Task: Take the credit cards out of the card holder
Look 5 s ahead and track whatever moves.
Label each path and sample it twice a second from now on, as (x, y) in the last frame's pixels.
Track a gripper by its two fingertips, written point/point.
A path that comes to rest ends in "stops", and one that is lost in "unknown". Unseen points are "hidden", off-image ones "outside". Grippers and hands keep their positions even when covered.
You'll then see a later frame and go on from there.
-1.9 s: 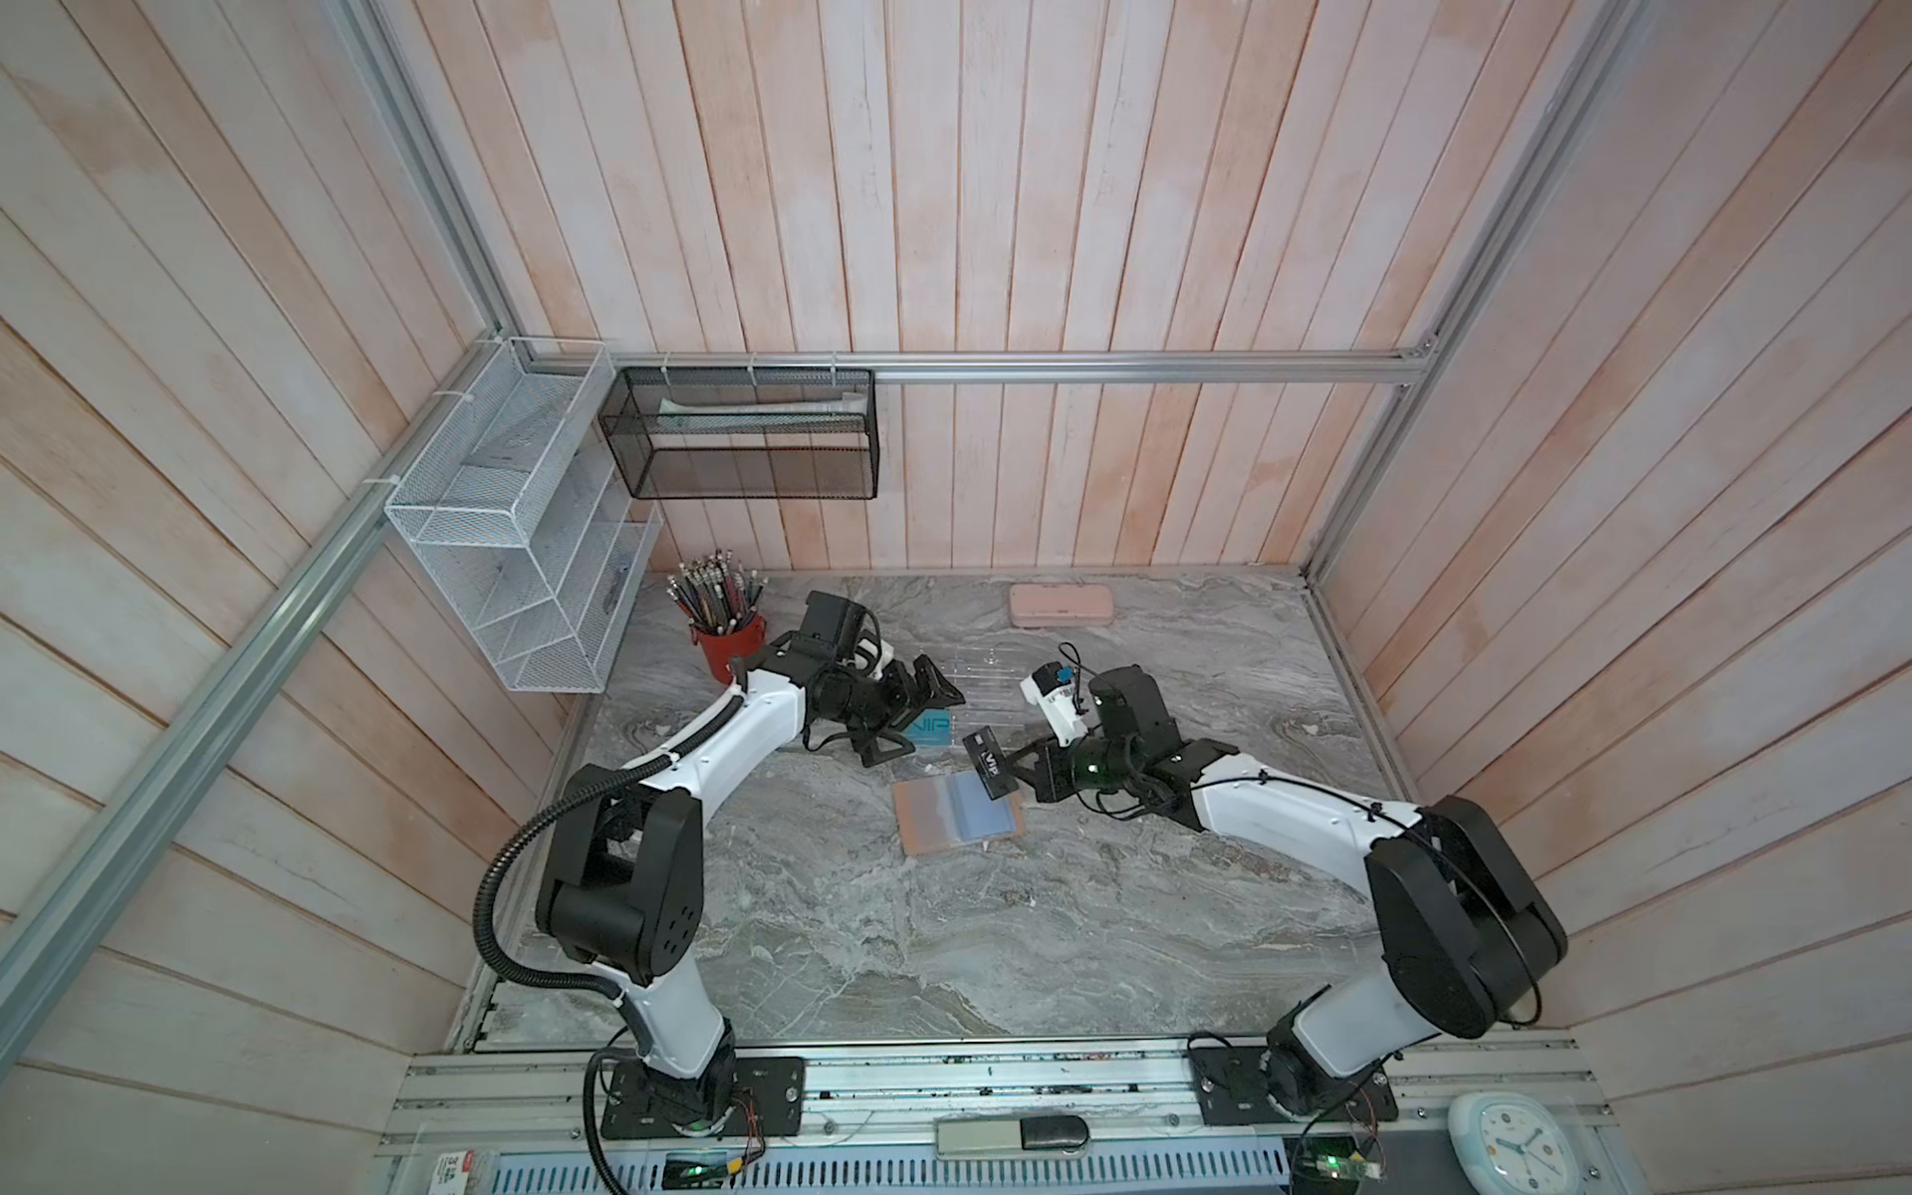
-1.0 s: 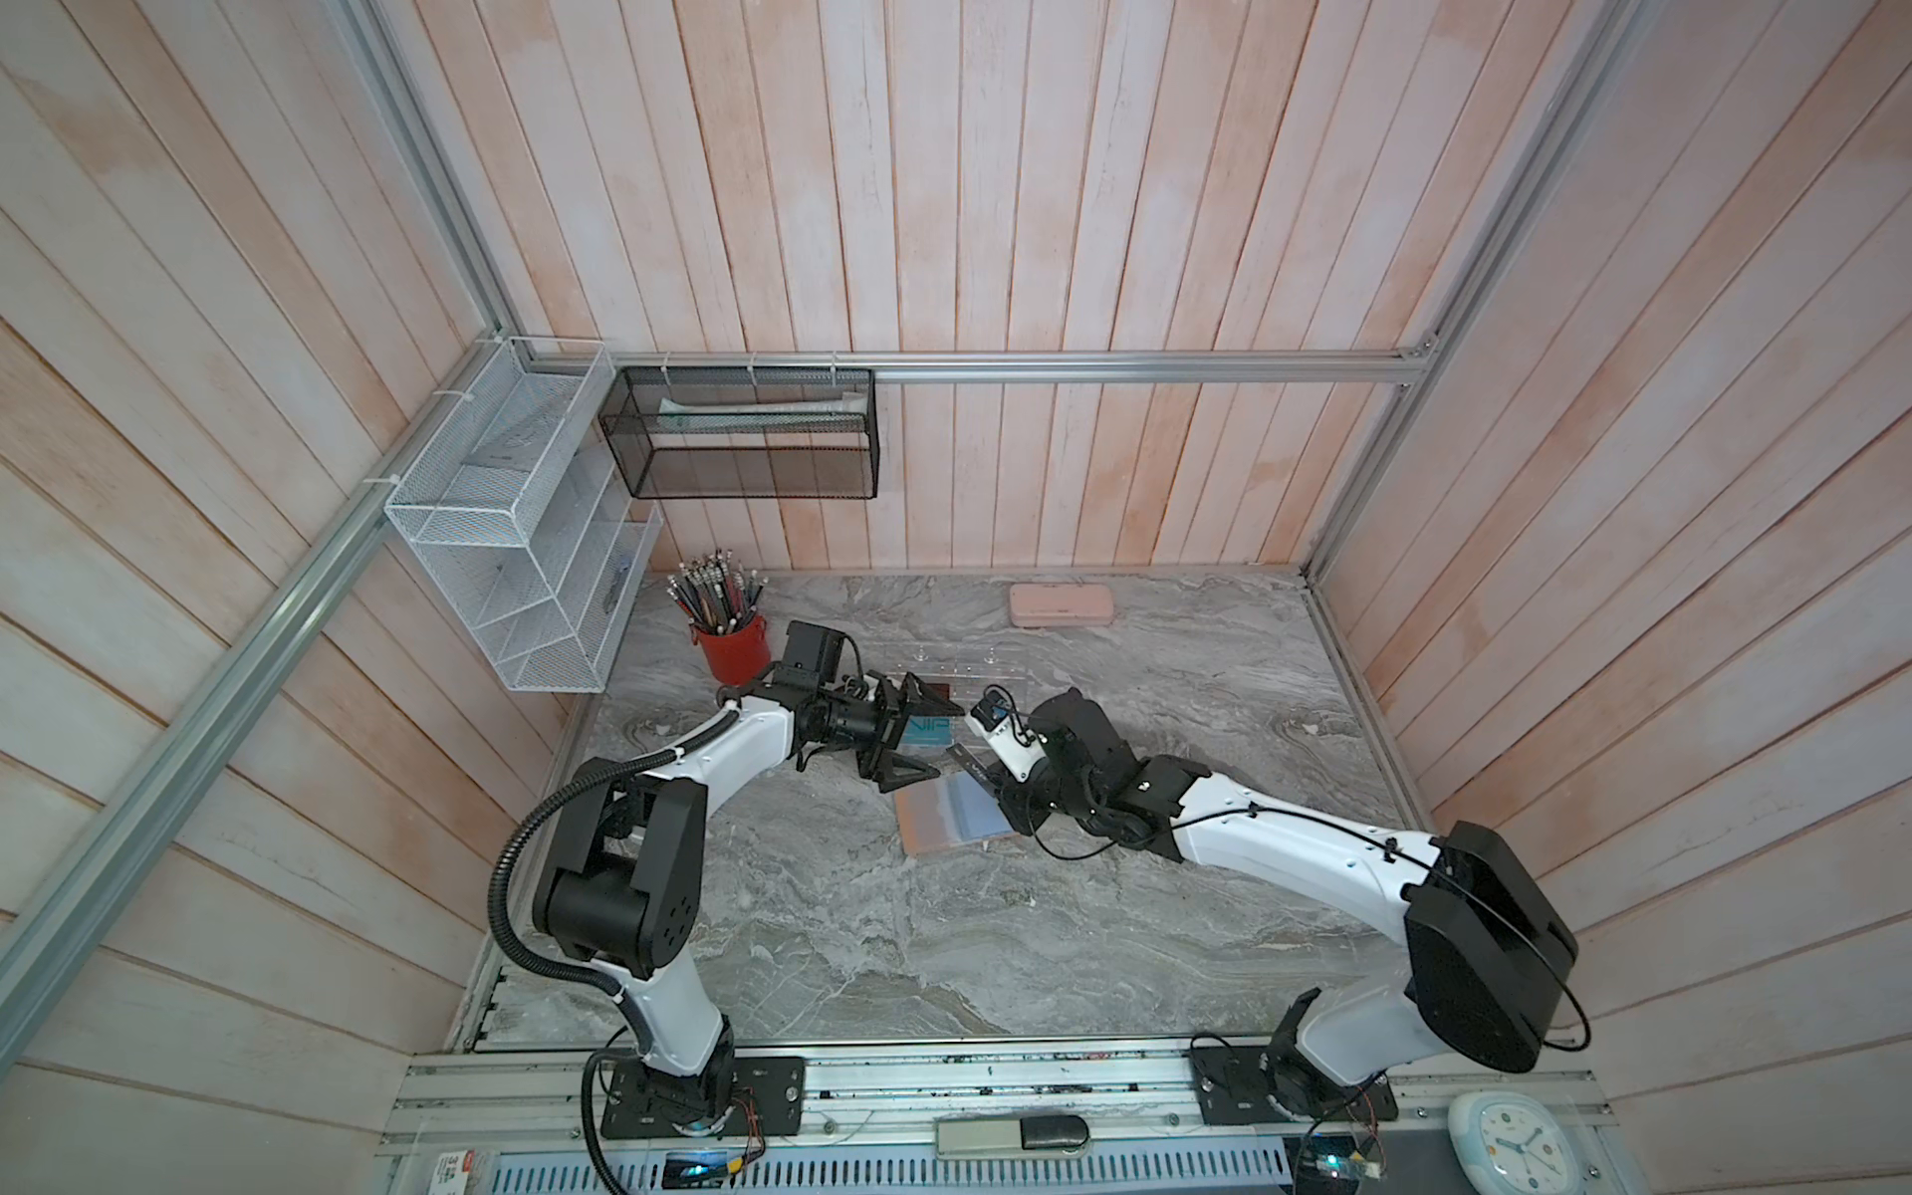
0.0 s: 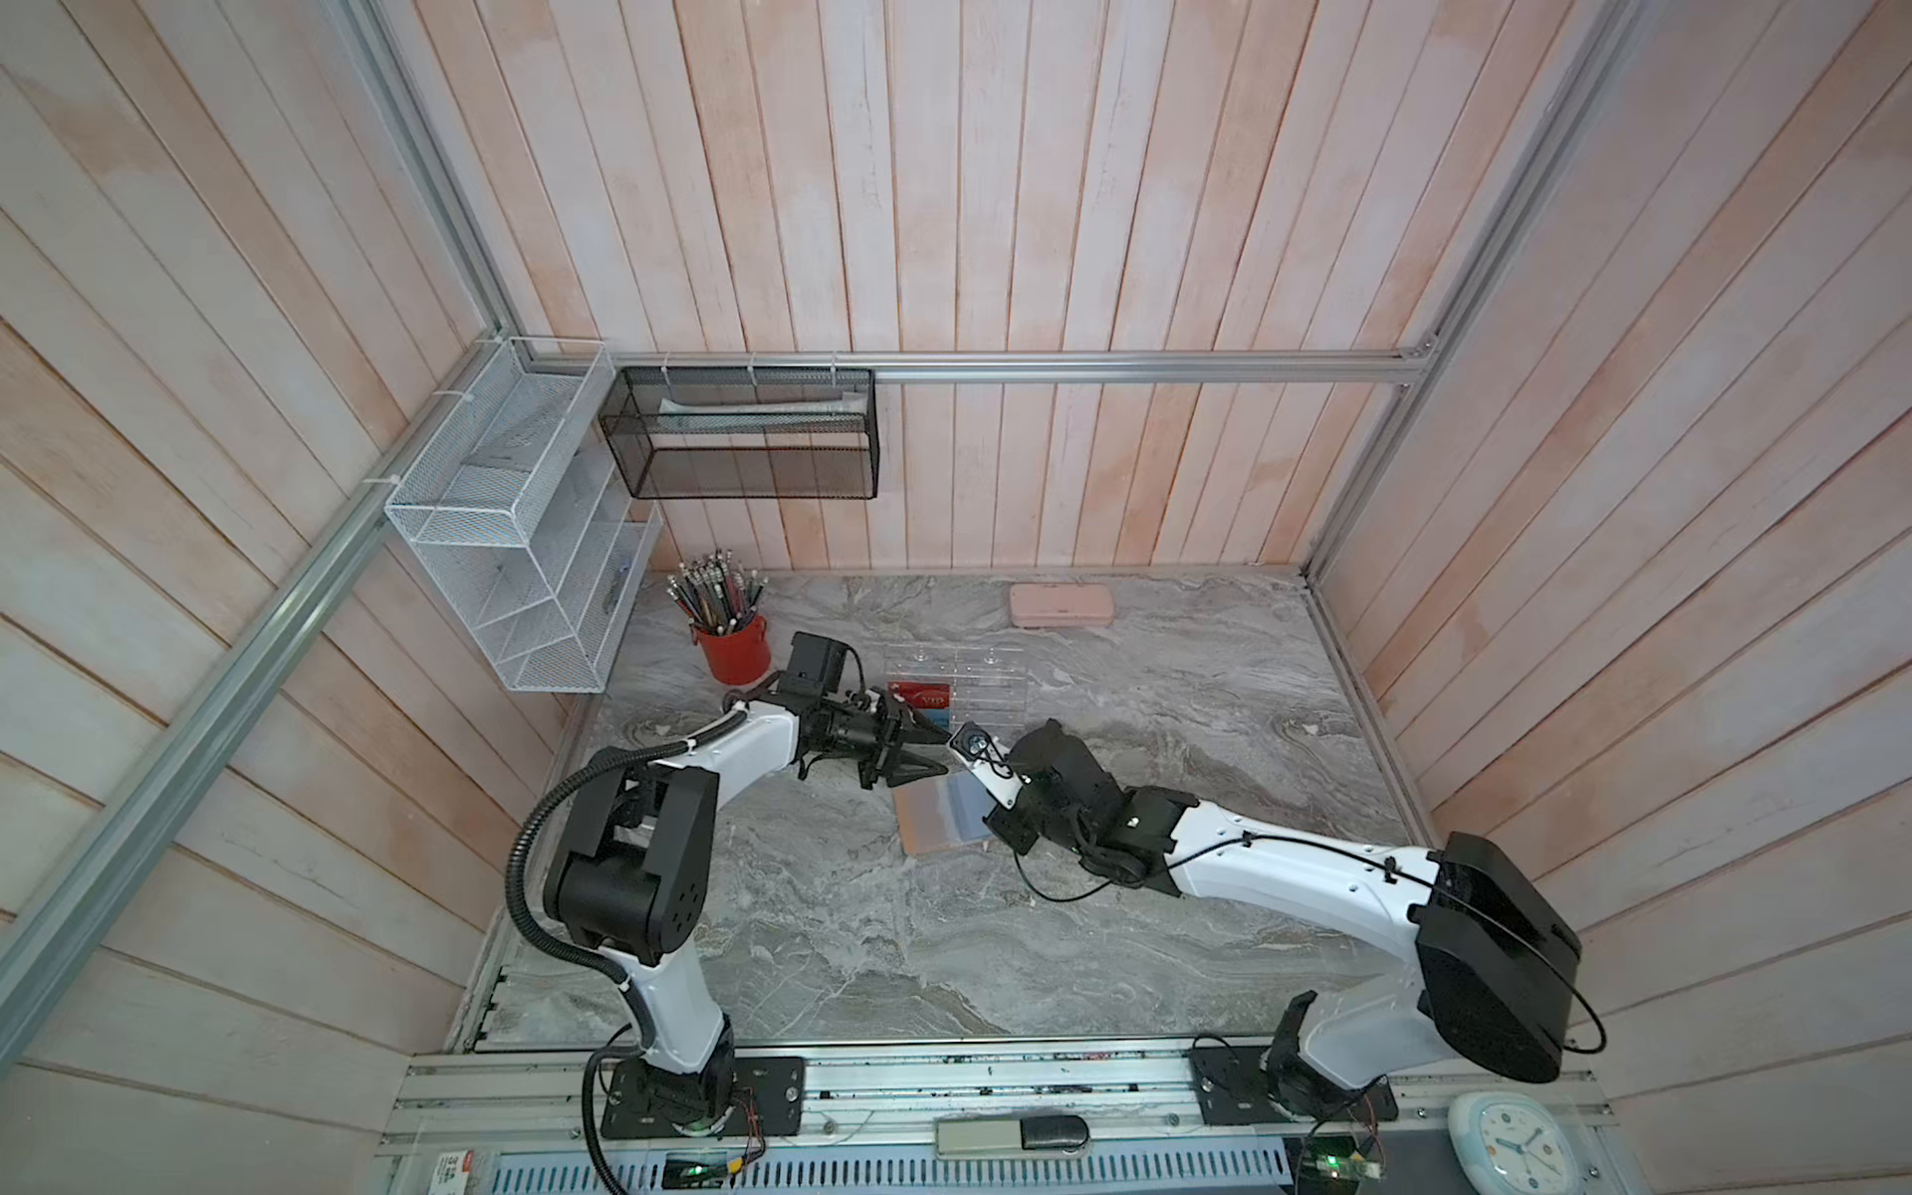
black credit card: (953, 753) (950, 759) (947, 765) (944, 768) (951, 766) (964, 716) (958, 682) stops
robot's left gripper: (947, 768)/(957, 742) (949, 765)/(955, 749) (949, 766)/(952, 760) (949, 771)/(950, 769) (950, 770)/(950, 769) (941, 708)/(941, 706) (939, 674)/(939, 672) stops
robot's right gripper: (985, 778)/(986, 777) (983, 782)/(984, 781) (982, 785)/(982, 784) (982, 787)/(985, 783) (976, 777)/(1011, 738) (981, 645)/(1057, 643) (963, 664)/(1010, 711) (956, 654)/(971, 684) (960, 667)/(970, 689) (964, 696)/(974, 717) (965, 686)/(974, 707)

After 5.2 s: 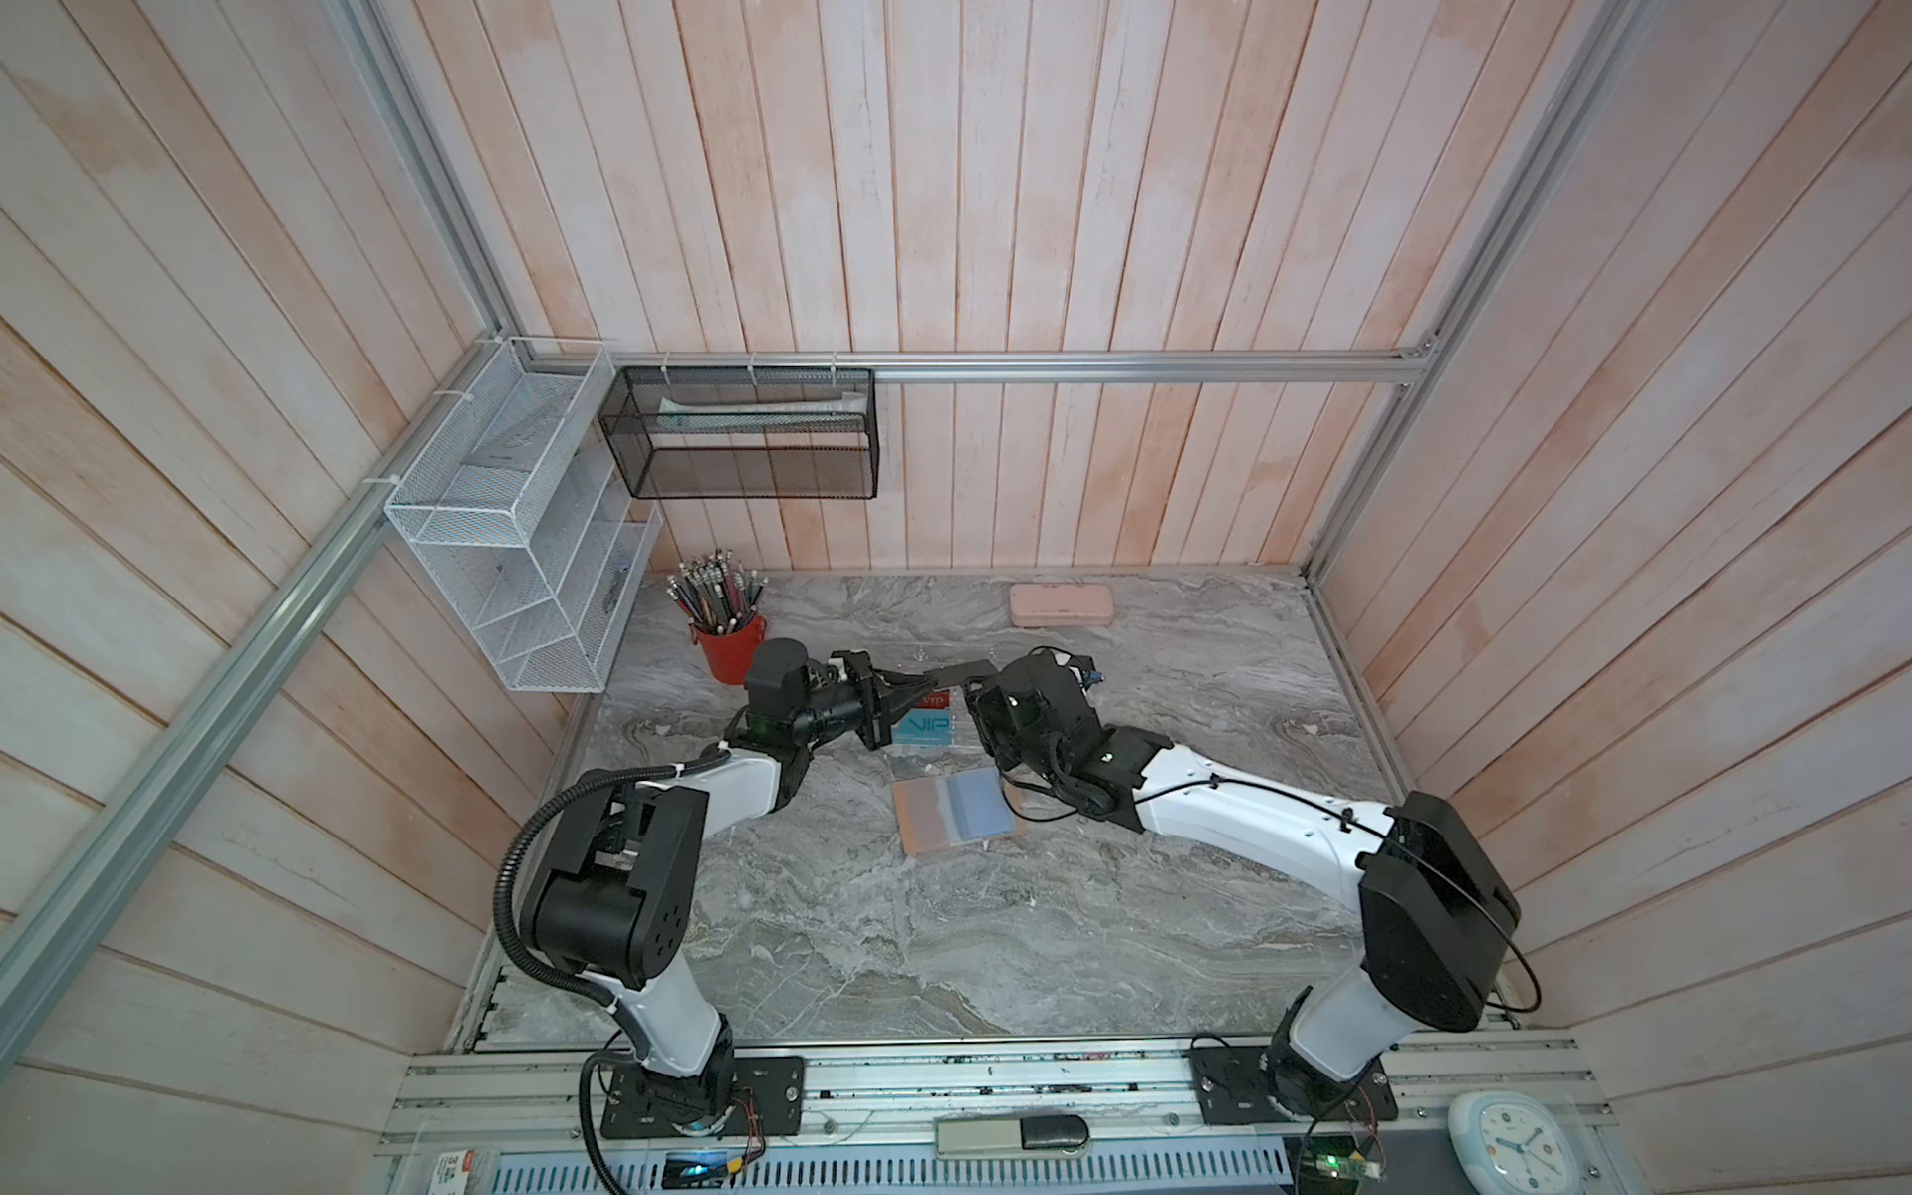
black credit card: (959, 675) (953, 675) (938, 663) (923, 651) (908, 639) hidden hidden hidden (905, 669) (905, 669) hidden
robot's left gripper: (935, 681)/(935, 680) (931, 683)/(931, 682) (932, 683)/(932, 682) (930, 696)/(929, 666) (843, 664)/(849, 600) (791, 685)/(812, 625) (789, 701)/(813, 642) stops
robot's right gripper: (968, 679)/(976, 700) (961, 668)/(966, 682) (957, 676)/(958, 677) (957, 678)/(957, 679) (918, 641)/(919, 642) (903, 646)/(903, 647) (914, 671)/(915, 672) stops

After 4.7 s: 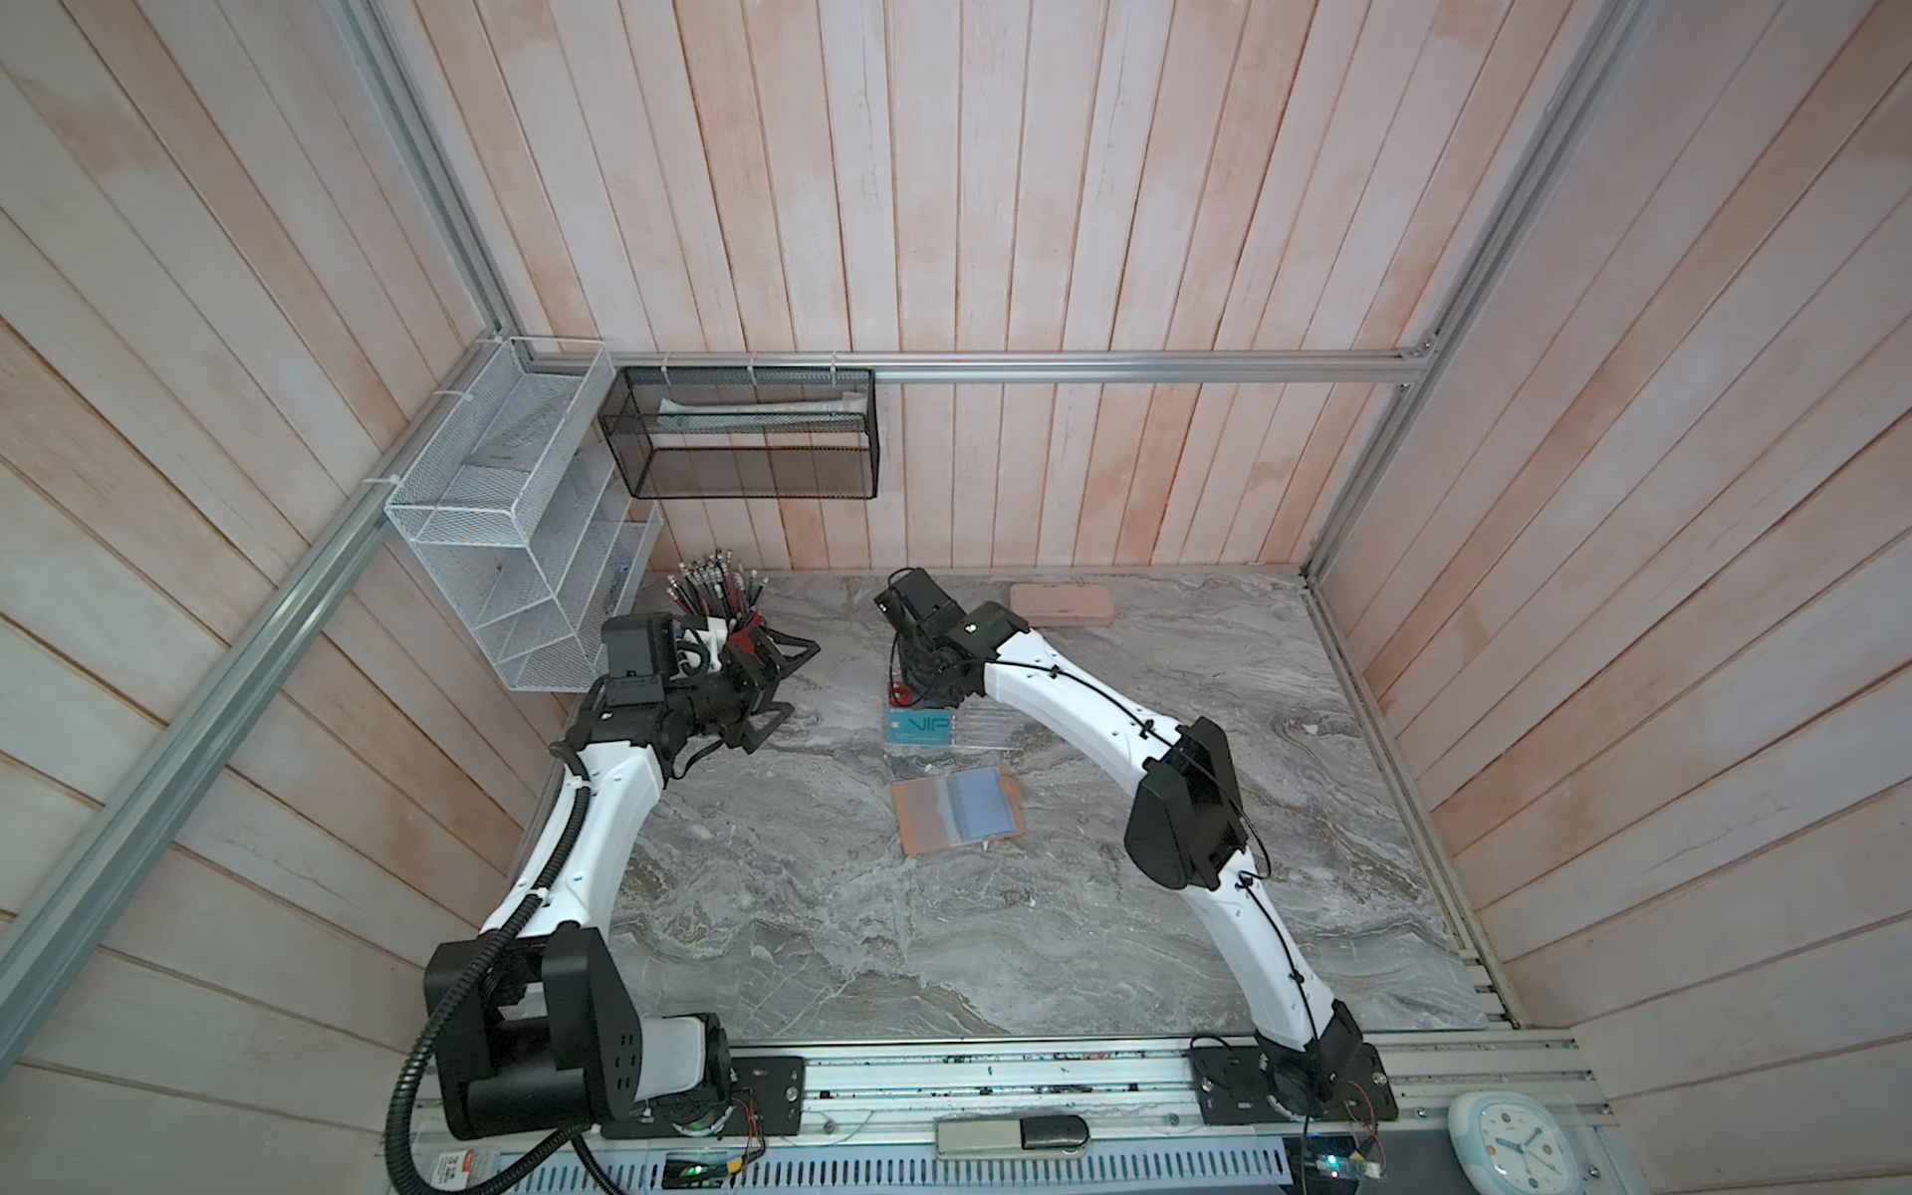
black credit card: (905, 669) hidden hidden hidden hidden hidden hidden hidden hidden hidden (917, 708)
robot's right gripper: (916, 669)/(916, 670) (919, 676)/(920, 677) (913, 674)/(913, 675) (913, 672)/(913, 673) (910, 673)/(910, 674) (907, 678)/(908, 679) (911, 681)/(911, 682) (909, 688)/(910, 689) (913, 677)/(916, 693) (933, 677)/(938, 705) (959, 637)/(964, 693)

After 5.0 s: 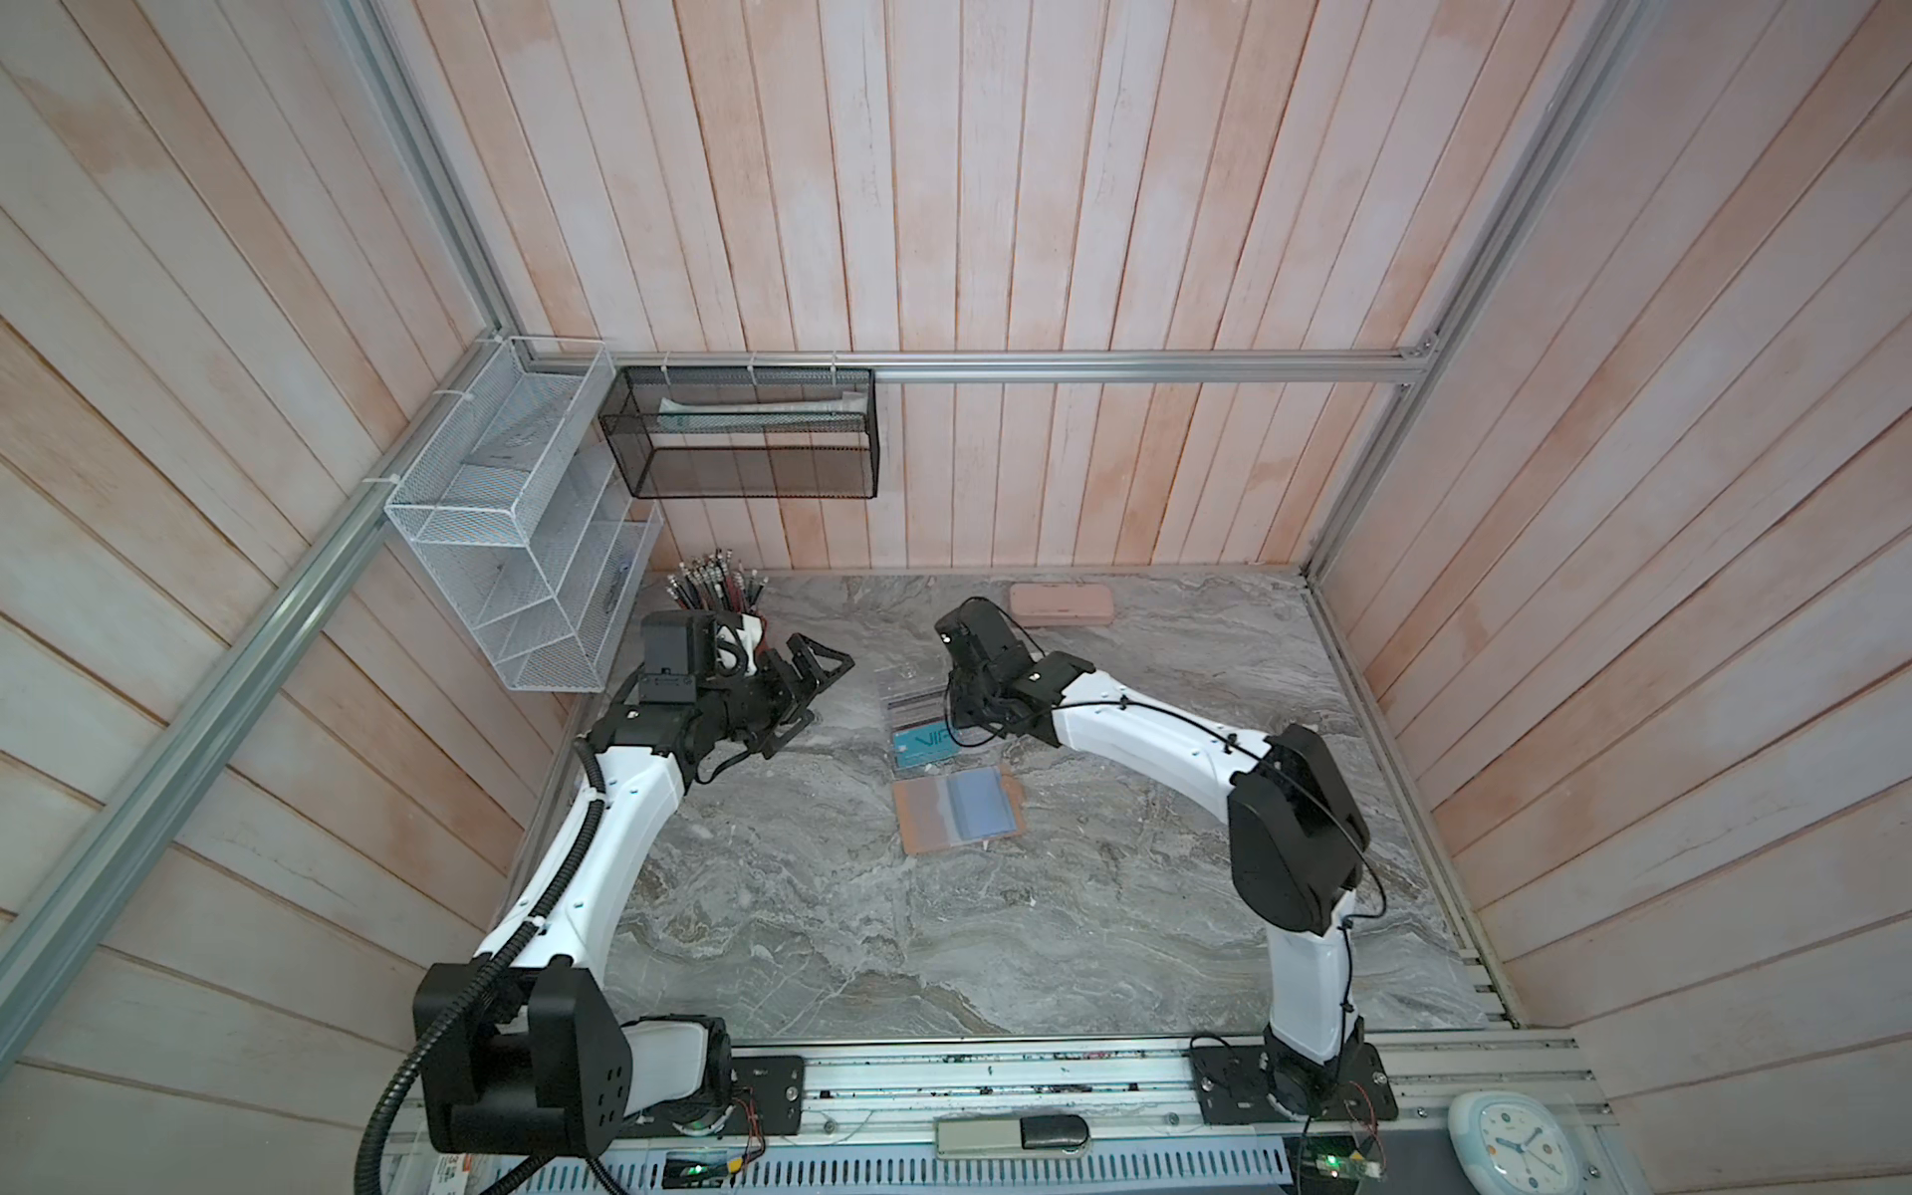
robot's left gripper: (812, 713)/(850, 662) (852, 722)/(900, 679) (900, 710)/(950, 669) (925, 697)/(973, 655) (909, 672)/(954, 628) (861, 623)/(905, 577) (807, 666)/(848, 617) (801, 663)/(843, 615) (800, 669)/(843, 621) (794, 669)/(838, 624) (699, 715)/(765, 681)
robot's right gripper: (959, 637)/(964, 693) (1044, 615)/(1070, 672) (1046, 646)/(1095, 666) (1046, 668)/(1099, 679) (986, 708)/(1028, 707) (904, 717)/(935, 708) (872, 726)/(903, 714) (870, 736)/(902, 726) (874, 705)/(907, 697) (883, 710)/(916, 700) (1103, 645)/(1166, 647)

